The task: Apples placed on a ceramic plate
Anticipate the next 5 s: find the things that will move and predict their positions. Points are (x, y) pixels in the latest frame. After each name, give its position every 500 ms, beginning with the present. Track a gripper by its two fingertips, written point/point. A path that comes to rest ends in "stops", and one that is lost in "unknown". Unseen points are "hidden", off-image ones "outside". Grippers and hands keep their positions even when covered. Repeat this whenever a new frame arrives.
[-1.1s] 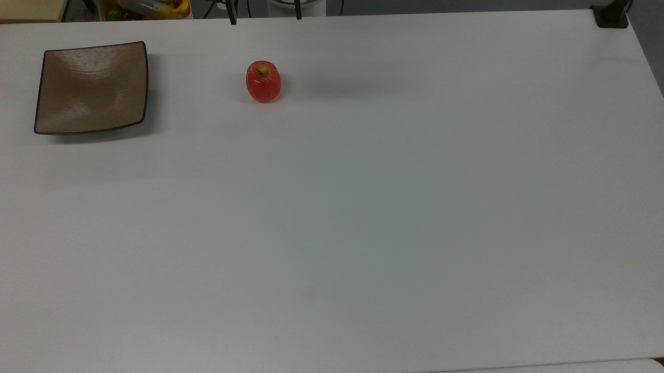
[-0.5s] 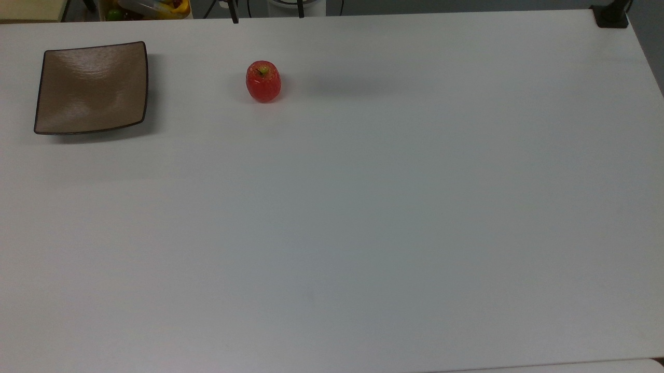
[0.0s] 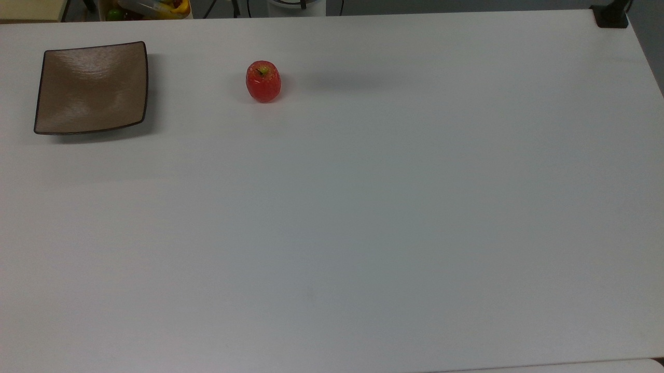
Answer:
red apple: (264, 82) (264, 82) (264, 82) (264, 82) (263, 83) (261, 84) (260, 86) (257, 84) (244, 37) (206, 4) (143, 22)
gripper: (239, 8)/(298, 3) (249, 1)/outside (243, 18)/(287, 5) (237, 51)/(277, 38) (232, 76)/(271, 65) (236, 88)/(275, 76) (244, 92)/(273, 83) (240, 90)/(270, 82) (226, 43)/(264, 35) outside (108, 25)/(149, 14)

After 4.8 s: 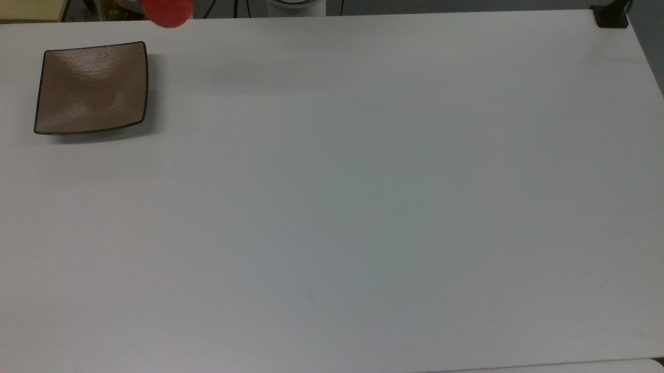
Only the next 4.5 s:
red apple: (167, 1) (106, 54) (90, 84) (97, 95) stops
gripper: (143, 9)/outside (77, 59)/(117, 49) (71, 93)/(106, 82) (83, 102)/(116, 91) (78, 104)/(121, 90) (60, 92)/(109, 83) (57, 29)/(120, 32) outside outside (246, 2)/outside

